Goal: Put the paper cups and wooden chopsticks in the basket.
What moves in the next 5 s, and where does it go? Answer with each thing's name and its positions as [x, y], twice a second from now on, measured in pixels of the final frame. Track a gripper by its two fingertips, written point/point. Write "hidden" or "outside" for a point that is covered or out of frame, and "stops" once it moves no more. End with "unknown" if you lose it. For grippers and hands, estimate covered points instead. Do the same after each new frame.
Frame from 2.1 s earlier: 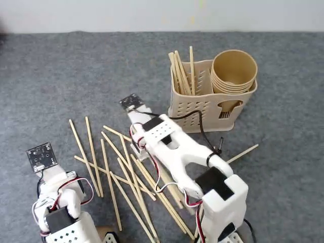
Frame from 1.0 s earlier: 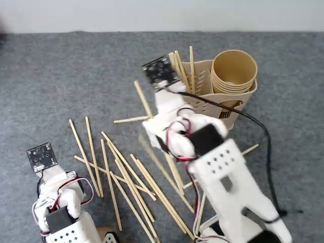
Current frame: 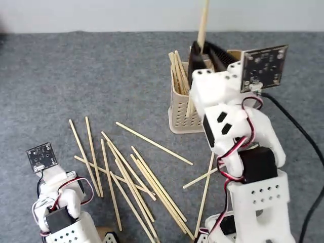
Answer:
wooden chopstick: [198, 57] [204, 53] [194, 64] [184, 85] stops
wooden chopstick: [158, 193] [158, 193] [158, 193] [158, 193] [158, 193] [158, 192] [154, 184] [150, 177] [151, 135] [162, 83] [192, 45]
wooden chopstick: [166, 199] [166, 199] [166, 199] [166, 199] [166, 199] [165, 198] [159, 190] [154, 181] [155, 141] [164, 88] [192, 50]
wooden chopstick: [159, 183] [159, 183] [159, 183] [159, 183] [159, 183] [160, 184] [163, 187] [165, 189] [171, 183] stops
right gripper: [196, 42]/[205, 42] [202, 23]/[211, 23] [192, 46]/[202, 44] [175, 91]/[192, 86] [149, 153]/[166, 146] [143, 175]/[157, 167] [143, 171]/[152, 165] [142, 167]/[148, 163] [144, 126]/[151, 123] [156, 71]/[165, 69] [191, 22]/[200, 22]

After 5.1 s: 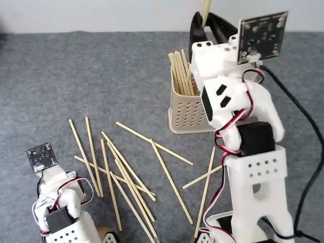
wooden chopstick: [199, 38] [195, 61] [188, 80] [186, 84] stops
wooden chopstick: [199, 44] [196, 64] [193, 80] [193, 83] stops
wooden chopstick: [128, 166] [128, 166] [128, 166] [128, 166] [128, 166] [129, 164] [131, 153] [133, 143] [136, 144] [139, 147] [140, 149]
wooden chopstick: [131, 182] [131, 182] [131, 182] [131, 182] [131, 182] [132, 180] [137, 169] [143, 158] [152, 124] [161, 83] [175, 68]
wooden chopstick: [138, 201] [138, 201] [138, 201] [138, 201] [138, 201] [139, 201] [146, 200] [153, 200] [155, 198] stops
right gripper: [198, 13]/[208, 13] [194, 38]/[203, 38] [180, 65]/[203, 61] [152, 128]/[174, 121] [136, 164]/[151, 157] [128, 183]/[137, 176] [133, 169]/[140, 165] [138, 156]/[143, 153] [147, 117]/[153, 115] [157, 73]/[164, 70] [171, 56]/[178, 53]

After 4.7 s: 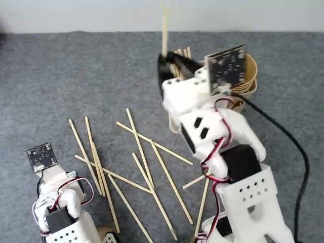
wooden chopstick: [140, 149] [140, 149] [140, 149] [140, 149] [140, 149] [138, 148] [132, 145] [126, 142] [136, 87] [196, 34] [206, 29]
wooden chopstick: [165, 67] [182, 68] [182, 78] [183, 86] stops
wooden chopstick: [155, 196] [155, 196] [155, 196] [155, 196] [155, 196] [156, 194] [157, 190] [159, 185] [156, 128] [193, 61] [202, 55]
right gripper: [161, 55]/[169, 53] [177, 56]/[184, 54] [183, 65]/[200, 58] [172, 94]/[194, 88] [147, 149]/[166, 141] [140, 167]/[154, 159] [139, 165]/[149, 159] [139, 163]/[144, 159] [143, 107]/[151, 103] [190, 29]/[199, 27] [201, 20]/[210, 19]

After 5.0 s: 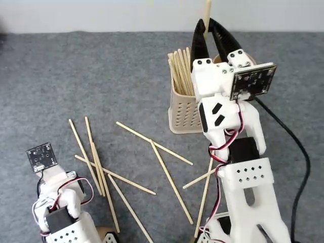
wooden chopstick: [206, 29] [208, 21] [196, 53] [182, 87] stops
wooden chopstick: [202, 55] [204, 47] [195, 76] [198, 100] [204, 100] [207, 100] stops
wooden chopstick: [172, 182] [172, 182] [172, 182] [172, 182] [172, 182] [172, 182] [169, 177] [163, 165] [155, 150] [156, 146] [154, 144]
right gripper: [201, 20]/[210, 19] [204, 7]/[213, 6] [192, 44]/[200, 42] [191, 79]/[214, 74] [167, 121]/[188, 114] [155, 156]/[173, 148] [156, 165]/[169, 158] [151, 156]/[161, 150] [144, 145]/[152, 138] [142, 141]/[150, 135] [142, 138]/[148, 133]

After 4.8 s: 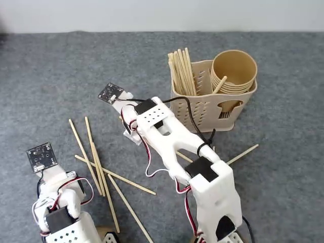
wooden chopstick: [155, 140] [152, 138] [153, 140] [154, 119] [171, 77] [192, 31] [194, 59] [193, 77] [190, 82] stops
wooden chopstick: [155, 145] [153, 143] [152, 143] [154, 123] [172, 81] [194, 34] [195, 61] [195, 79] [192, 83] stops
right gripper: [142, 139]/[148, 133] [142, 136]/[147, 132] [140, 133]/[144, 129] [136, 108]/[140, 103] [156, 59]/[163, 55] [183, 6]/[192, 2] [189, 27]/[203, 24] [193, 62]/[210, 60] [193, 119]/[213, 116] [196, 149]/[215, 146] [199, 161]/[217, 159]

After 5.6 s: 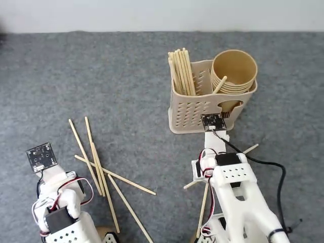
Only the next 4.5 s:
wooden chopstick: [221, 167] [218, 166] [216, 165] [214, 165] [216, 163] [234, 152] [252, 142] [269, 119] [291, 109] [250, 73]
right gripper: [204, 176]/[219, 174] [205, 175]/[216, 174] [206, 175]/[214, 175] [206, 175]/[211, 175] [210, 172]/[215, 172] [230, 160]/[235, 161] [249, 149]/[255, 149] [264, 137]/[270, 138] [280, 136]/[289, 138] [244, 103]/[253, 103]

